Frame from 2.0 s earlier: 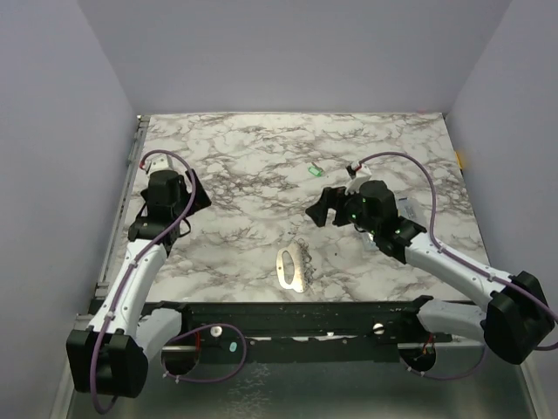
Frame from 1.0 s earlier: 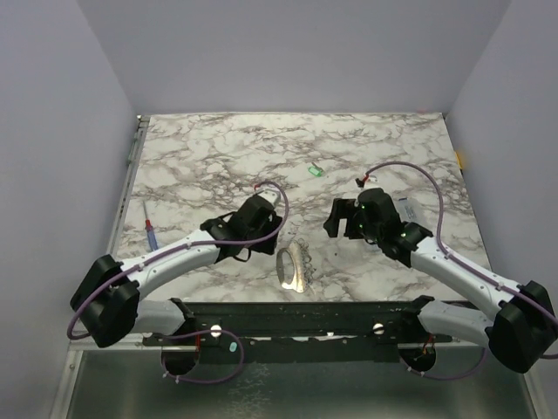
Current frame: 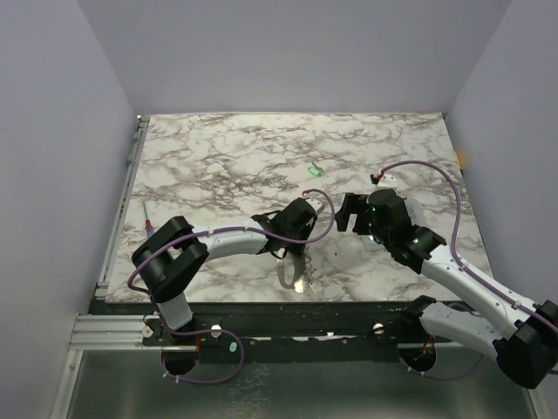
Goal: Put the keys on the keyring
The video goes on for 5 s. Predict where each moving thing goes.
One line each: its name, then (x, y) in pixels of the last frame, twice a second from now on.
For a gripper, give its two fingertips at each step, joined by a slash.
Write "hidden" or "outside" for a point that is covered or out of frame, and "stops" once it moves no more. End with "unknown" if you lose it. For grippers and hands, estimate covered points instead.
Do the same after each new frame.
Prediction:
metal keyring holder plate with rings and tagged keys: (293, 266) (294, 266) (299, 258) (300, 244) (299, 245) (299, 246) (292, 248) stops
robot's left gripper: (303, 246)/(305, 247) (306, 245)/(306, 245) (305, 239)/(305, 239) (301, 228)/(301, 228) (300, 226)/(300, 226) (298, 230)/(298, 230) (296, 231)/(296, 231) stops
robot's right gripper: (337, 214)/(364, 215) (337, 214)/(364, 215) (325, 216)/(346, 209) (313, 228)/(323, 216) (309, 223)/(312, 213) (305, 223)/(305, 219) (302, 223)/(303, 221) (302, 233)/(301, 225) (308, 243)/(303, 224) (310, 237)/(305, 219) (315, 225)/(310, 211)

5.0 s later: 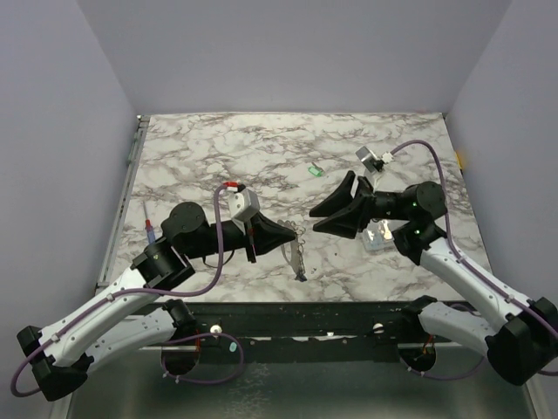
metal keyring holder plate with rings and tagged keys: (295, 249) (302, 245) (303, 244) (303, 244) (303, 247) (304, 242) (306, 244) (307, 243) (307, 245) (308, 244) (310, 238)
robot's left gripper: (296, 235)/(296, 235) (301, 229)/(301, 229) (302, 226)/(302, 226) (302, 227)/(302, 227) (287, 211)/(297, 240) (299, 210)/(305, 222) (301, 213)/(304, 222) (302, 219)/(306, 230) (300, 217)/(305, 231) (299, 216)/(304, 230) (305, 218)/(307, 224)

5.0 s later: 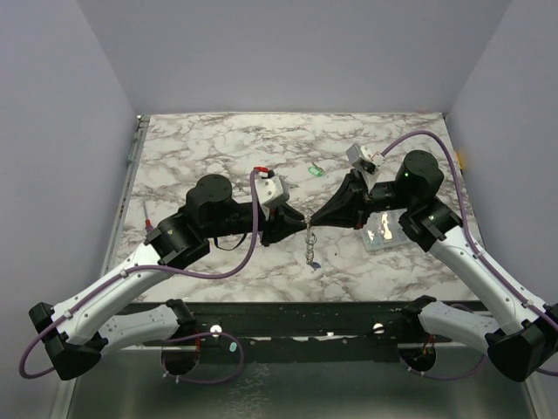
metal keyring holder plate with rings and tagged keys: (310, 238) (304, 242) (292, 236) (296, 234) (299, 230) (298, 231) (297, 232) (299, 238) (296, 242) (279, 243) (292, 235)
robot's left gripper: (305, 217)/(307, 224) (305, 221)/(305, 221) (299, 221)/(299, 221) (296, 216)/(301, 231) (294, 212)/(299, 224) (292, 202)/(299, 216) (303, 211)/(303, 211) (297, 212)/(297, 212) (304, 207)/(304, 207) (295, 218)/(296, 222) (280, 217)/(287, 238)
robot's right gripper: (311, 220)/(311, 220) (311, 218)/(311, 218) (310, 214)/(310, 214) (308, 209)/(308, 209) (308, 209)/(308, 209) (308, 210)/(308, 210) (307, 207)/(307, 207) stops

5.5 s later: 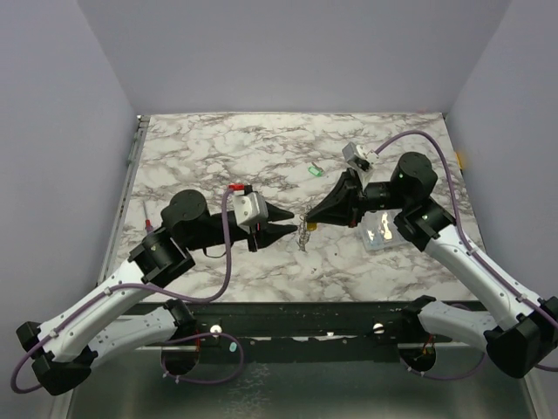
metal keyring holder plate with rings and tagged keys: (304, 228) (300, 250) (305, 250) (298, 247) (295, 240) (283, 245) (274, 249) stops
robot's left gripper: (295, 216)/(298, 227) (300, 224)/(301, 232) (302, 231)/(302, 232) (299, 230)/(299, 230) (294, 224)/(294, 224) (276, 233)/(276, 233) (276, 239)/(276, 239) stops
robot's right gripper: (307, 217)/(307, 217) (304, 227)/(304, 227) (304, 229)/(304, 229) (302, 228)/(301, 225) (306, 227)/(305, 206) (307, 217)/(310, 195) (300, 165)/(319, 164) (319, 168)/(333, 172) (317, 170)/(327, 173) stops

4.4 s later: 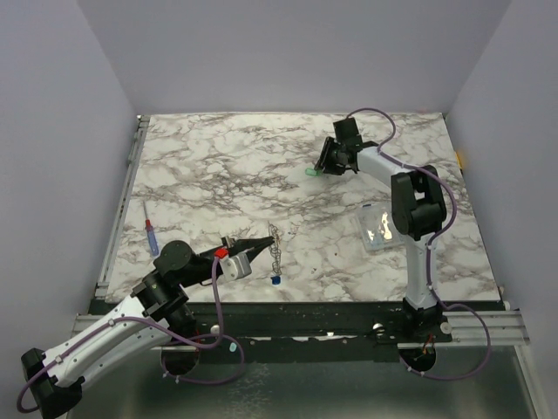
key with green tag: (313, 170) (312, 171) (312, 171) (311, 172) (308, 175) (302, 175) (300, 188) (296, 211) (293, 239) (291, 255) (289, 263)
robot's left gripper: (275, 240)/(275, 240) (276, 240)/(276, 240) (276, 240)/(276, 240) (277, 240)/(277, 240) (277, 240)/(277, 240) (277, 241)/(277, 241) (272, 238)/(272, 238) (269, 242)/(269, 242) (262, 236)/(262, 236) (267, 239)/(267, 239) (276, 247)/(276, 247)
robot's right gripper: (316, 168)/(324, 171) (316, 167)/(326, 172) (316, 167)/(323, 171) (315, 169)/(319, 171) (316, 171)/(316, 171) (308, 169)/(308, 169) (307, 177)/(307, 177) (295, 206)/(295, 206) (299, 220)/(299, 220) (291, 254)/(291, 254) (287, 256)/(287, 256)

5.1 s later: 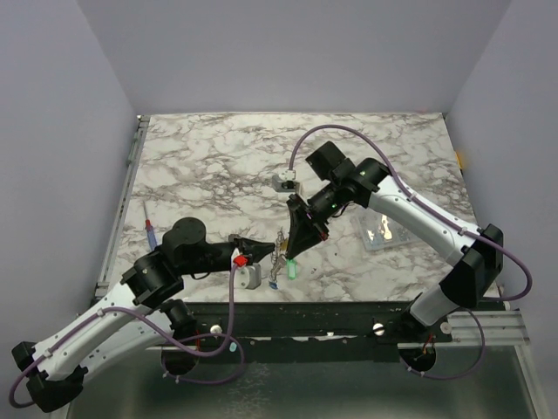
metal keyring holder plate with rings and tagged keys: (278, 257) (278, 260) (276, 260) (276, 260) (277, 261) (277, 262) (276, 263) (278, 257) (286, 255) (288, 251) (287, 250)
key with green tag: (289, 264) (288, 264) (286, 264) (286, 264) (286, 265) (286, 266) (287, 264) (295, 247) (301, 237) (300, 233) (305, 246)
robot's left gripper: (276, 248)/(276, 248) (278, 251)/(278, 251) (278, 250)/(278, 250) (278, 250)/(278, 250) (278, 251)/(278, 251) (276, 252)/(276, 252) (274, 253)/(274, 253) (276, 250)/(276, 250) (285, 248)/(285, 248) (294, 237)/(294, 237) (293, 235)/(293, 235)
robot's right gripper: (287, 256)/(287, 256) (286, 255)/(286, 255) (285, 254)/(285, 254) (284, 254)/(284, 254) (283, 253)/(283, 253) (282, 253)/(282, 253) (288, 255)/(288, 255) (298, 235)/(298, 235) (310, 225)/(310, 225) (307, 227)/(307, 227) (307, 243)/(307, 243)

